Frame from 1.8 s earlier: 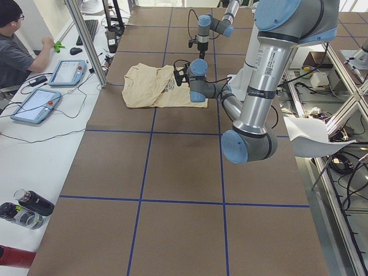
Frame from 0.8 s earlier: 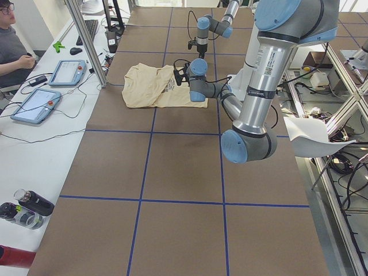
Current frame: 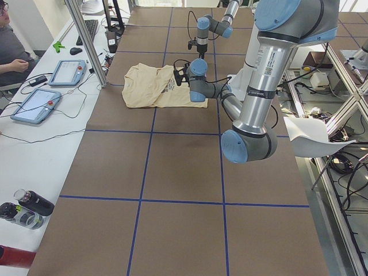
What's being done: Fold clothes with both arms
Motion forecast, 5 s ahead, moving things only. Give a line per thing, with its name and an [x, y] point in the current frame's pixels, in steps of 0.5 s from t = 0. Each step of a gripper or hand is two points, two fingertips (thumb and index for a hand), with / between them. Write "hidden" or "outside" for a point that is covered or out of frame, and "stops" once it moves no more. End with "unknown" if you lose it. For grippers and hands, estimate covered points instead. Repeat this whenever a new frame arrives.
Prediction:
human hand on the right: [25, 61]/[28, 64] [25, 63]/[29, 66] [26, 65]/[29, 68] [26, 67]/[30, 70] [27, 66]/[31, 70] [27, 66]/[32, 69] [29, 64]/[33, 67] [31, 56]/[35, 60] [31, 47]/[34, 51] [28, 36]/[31, 38] [25, 27]/[24, 24]
robot's left gripper: [189, 86]/[185, 72] [189, 86]/[185, 72] [198, 90]/[193, 78] [205, 98]/[201, 86] [203, 103]/[200, 92] [203, 107]/[201, 97] [203, 109]/[201, 99] [203, 109]/[201, 101] stops

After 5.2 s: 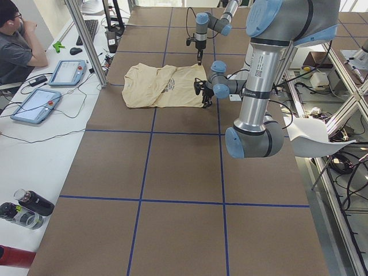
pale yellow shirt: [164, 87] [164, 86] [164, 86] [166, 85] [171, 83] [176, 83] [172, 84] [168, 83] [164, 83] stops
human hand on the right: [24, 24]/[22, 20] [23, 24]/[22, 19] [23, 23]/[23, 19] [20, 22]/[22, 18] [13, 23]/[15, 17] [21, 26]/[23, 22] [18, 26]/[20, 22] [16, 25]/[18, 22] stops
robot's left gripper: [204, 108]/[203, 103] [204, 103]/[204, 103] [203, 101]/[203, 101] [206, 98]/[206, 98] [215, 97]/[215, 96] [220, 95]/[220, 95] [212, 89]/[211, 89] [193, 83]/[193, 83] [182, 82]/[182, 82] [175, 86]/[175, 86] [166, 87]/[166, 87]
robot's right gripper: [199, 66]/[199, 66] [200, 66]/[200, 66] [201, 65]/[201, 65] [207, 61]/[207, 61] [213, 59]/[213, 59] [213, 59]/[213, 59] [204, 56]/[204, 56] [190, 52]/[190, 52] [179, 45]/[179, 45] [172, 43]/[172, 42] [166, 43]/[166, 43]

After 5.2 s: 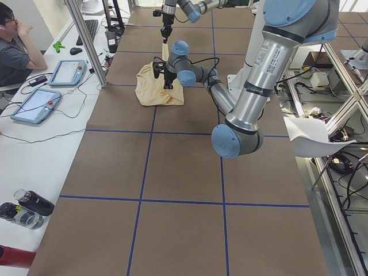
human hand on the left: [16, 24]/[14, 20] [20, 24]/[20, 23] [23, 25]/[26, 26] [25, 25]/[29, 28] outside outside outside outside outside outside outside
human hand on the right: [16, 24]/[17, 21] [16, 32]/[17, 28] [15, 40]/[17, 36] [15, 44]/[17, 40] outside outside outside outside outside outside outside
robot's left gripper: [165, 88]/[165, 88] [160, 92]/[160, 92] [157, 91]/[157, 91] [152, 94]/[152, 94] [150, 96]/[150, 95] [148, 98]/[148, 97] [146, 98]/[146, 98] [144, 100]/[144, 99] [143, 100]/[143, 99] [141, 99]/[141, 99] [139, 98]/[139, 97]
robot's right gripper: [165, 44]/[165, 44] [160, 47]/[160, 47] [158, 49]/[158, 49] [158, 50]/[158, 50] [156, 54]/[156, 54] [154, 58]/[154, 58] [152, 61]/[152, 61] [149, 60]/[149, 60] [146, 56]/[146, 56] stops

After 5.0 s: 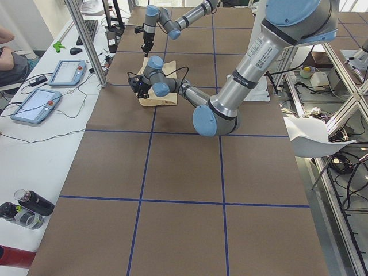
pale yellow shirt: [156, 84] [156, 84] [156, 84] [156, 84] [156, 84] [156, 84] [156, 84] [156, 84] [158, 85] [162, 86] [171, 87]
robot's left gripper: [139, 98]/[139, 97] [138, 99]/[138, 99] [139, 99]/[139, 98] [142, 102]/[137, 93] [143, 98]/[137, 87] [143, 95]/[137, 83] [144, 94]/[137, 82] [144, 95]/[137, 84] stops
robot's right gripper: [146, 57]/[146, 57] [146, 57]/[146, 57] [146, 58]/[147, 57] [144, 58]/[150, 55] [150, 58]/[156, 55] [165, 61]/[170, 58] [171, 66]/[175, 62] [171, 68]/[175, 64] [173, 68]/[174, 67] [178, 67]/[179, 67] [198, 73]/[199, 73]

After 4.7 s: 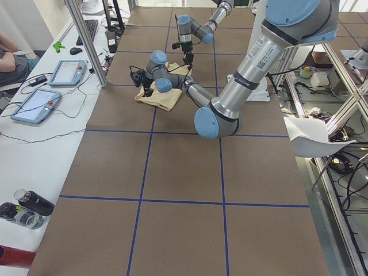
pale yellow shirt: [164, 86] [178, 87] [192, 88] stops
robot's left gripper: [144, 97]/[137, 85] [144, 98]/[138, 86] [145, 99]/[139, 87] [152, 96]/[147, 83] [177, 97]/[171, 84] [184, 106]/[178, 95] [182, 112]/[177, 101] [181, 112]/[176, 103] [179, 108]/[175, 100] stops
robot's right gripper: [186, 69]/[186, 69] [210, 76]/[210, 75] [220, 78]/[222, 77] [201, 70]/[206, 68] [186, 62]/[192, 61] [182, 59]/[188, 59] stops

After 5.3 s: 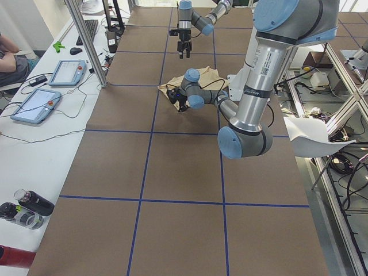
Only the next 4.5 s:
pale yellow shirt: [194, 88] [194, 88] [193, 88] [191, 88] [187, 89] [183, 90] [181, 91] [178, 92] [176, 93] [175, 93]
robot's left gripper: [179, 111]/[174, 103] [179, 112]/[174, 103] [178, 110]/[175, 104] [176, 107]/[176, 106] [165, 103]/[165, 103] [152, 99]/[152, 99] [147, 98]/[147, 98] [142, 99]/[142, 99] [143, 101]/[139, 94] [148, 99]/[143, 87]
robot's right gripper: [181, 59]/[188, 59] [181, 59]/[188, 59] [181, 59]/[187, 59] [181, 59]/[187, 58] [178, 56]/[184, 56] [175, 54]/[182, 54] [175, 54]/[181, 54] [175, 54]/[181, 54] [175, 55]/[180, 55] [179, 64]/[182, 61]

